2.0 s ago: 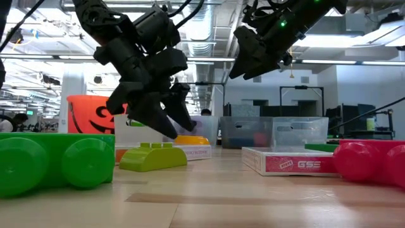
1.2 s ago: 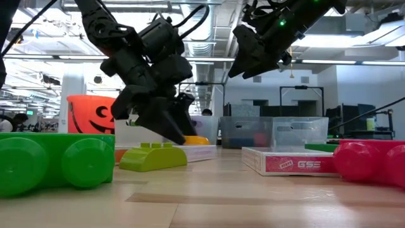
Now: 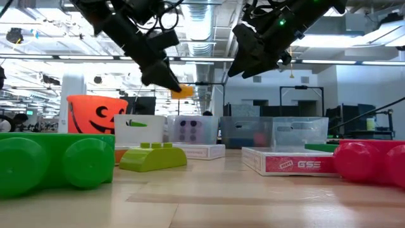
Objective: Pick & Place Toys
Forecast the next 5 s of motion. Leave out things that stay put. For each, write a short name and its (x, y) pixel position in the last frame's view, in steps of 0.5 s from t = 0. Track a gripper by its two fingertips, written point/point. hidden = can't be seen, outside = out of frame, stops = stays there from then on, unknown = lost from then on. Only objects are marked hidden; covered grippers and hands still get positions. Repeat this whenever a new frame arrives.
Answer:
yellow toy block: (182, 92) (150, 99) (135, 127) stops
robot's left gripper: (179, 87)/(179, 91) (145, 81)/(149, 85) (148, 83)/(155, 87) (172, 73)/(165, 65) (174, 96)/(163, 92) (175, 73)/(170, 67) stops
robot's right gripper: (229, 76)/(242, 78) (230, 76)/(242, 78) (230, 76)/(242, 77) (223, 61)/(235, 64) (218, 57)/(227, 69) (213, 100)/(223, 108) (208, 139)/(221, 143) (209, 138)/(220, 142) (211, 141)/(221, 142) (211, 141)/(221, 142) (206, 139)/(216, 141)

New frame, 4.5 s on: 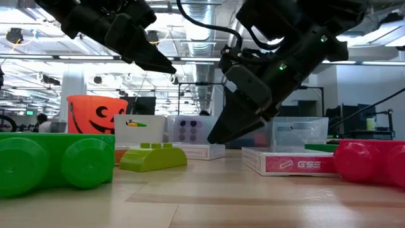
robot's right gripper: (211, 141)/(221, 142) (206, 139)/(216, 141) (204, 138)/(214, 140) (204, 138)/(214, 140) (204, 138)/(214, 140) (204, 139)/(215, 141) (211, 145)/(217, 145) (208, 141)/(213, 144) (197, 131)/(206, 138) (202, 133)/(209, 140) (208, 136)/(215, 143)

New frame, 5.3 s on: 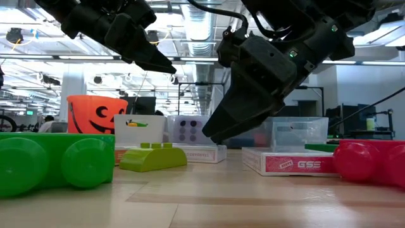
white card box: (197, 154) (199, 153) (203, 152) (207, 151) (207, 151) (207, 151) (204, 150) (200, 150) (195, 150) (192, 150) (192, 150)
robot's left gripper: (175, 71)/(171, 66) (184, 52)/(182, 45) (189, 35)/(188, 26) (189, 35)/(189, 21) stops
robot's right gripper: (206, 134)/(213, 141) (210, 143)/(218, 145) (210, 145)/(219, 144) (213, 148)/(222, 145) (212, 148)/(220, 143) (213, 147)/(221, 140) (213, 149)/(222, 141) (215, 151)/(221, 153) (226, 158)/(229, 156) (223, 158)/(225, 151) (218, 155)/(217, 147)

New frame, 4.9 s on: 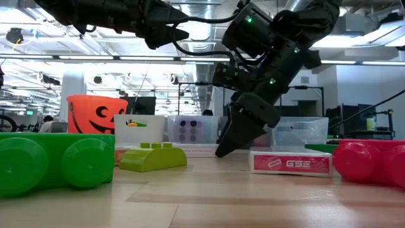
white card box: (192, 150) (192, 150) (194, 150) (194, 150) (191, 150) (188, 150) (186, 150) (183, 151) (181, 152) stops
robot's right gripper: (218, 155)/(218, 147) (218, 155)/(212, 144) (212, 149)/(207, 143) (199, 136)/(197, 132) (200, 136)/(197, 132) (199, 138)/(197, 137) (182, 149)/(179, 150) (184, 141)/(178, 144) (188, 143)/(183, 147) (193, 151)/(188, 148) (195, 151)/(190, 149)

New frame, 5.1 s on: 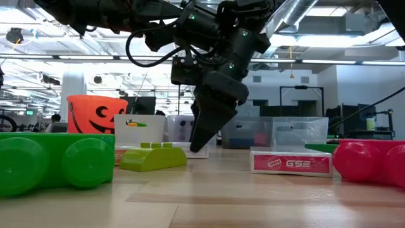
white card box: (180, 151) (187, 139) (189, 130) (190, 115) (209, 101) (241, 84) (276, 92) (300, 125) (305, 144) stops
robot's left gripper: (189, 36)/(184, 18) (189, 29)/(183, 10) (156, 11)/outside (143, 15)/outside (138, 29)/(138, 21) (130, 17)/(128, 12) (124, 11)/(122, 3) (127, 9)/outside (145, 24)/(142, 13) (157, 13)/outside (157, 14)/outside
robot's right gripper: (195, 151)/(192, 149) (204, 136)/(200, 137) (213, 129)/(208, 132) (201, 110)/(200, 112) (218, 99)/(228, 99) (240, 80)/(252, 79) (280, 88)/(296, 87) (296, 119)/(315, 117) (286, 122)/(307, 118) (256, 86)/(273, 86) (277, 69)/(297, 80)

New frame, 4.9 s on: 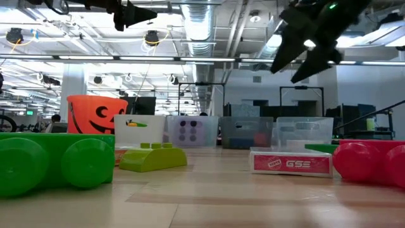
dark green toy block: (338, 156) (338, 156) (338, 156) (338, 156) (338, 156) (338, 156) (338, 156) (323, 124) (298, 72) (270, 23) (234, 2)
large red toy block: (376, 163) (376, 163) (376, 163) (376, 163) (376, 163) (388, 164) (396, 165) stops
robot's left gripper: (157, 14)/outside (157, 14)/outside (157, 12)/outside (158, 16)/outside (158, 18)/outside (158, 18)/outside (159, 17)/outside (159, 18)/outside (159, 11)/outside (160, 14)/outside (176, 36)/(172, 9)
robot's right gripper: (271, 73)/(291, 82) (295, 67)/(317, 87) (301, 103)/(337, 122) (328, 130)/(374, 123) (335, 139)/(384, 131) (334, 167)/(387, 164) (328, 168)/(369, 166) (327, 165)/(346, 165) (300, 97)/(316, 101) (265, 25)/(276, 33) outside

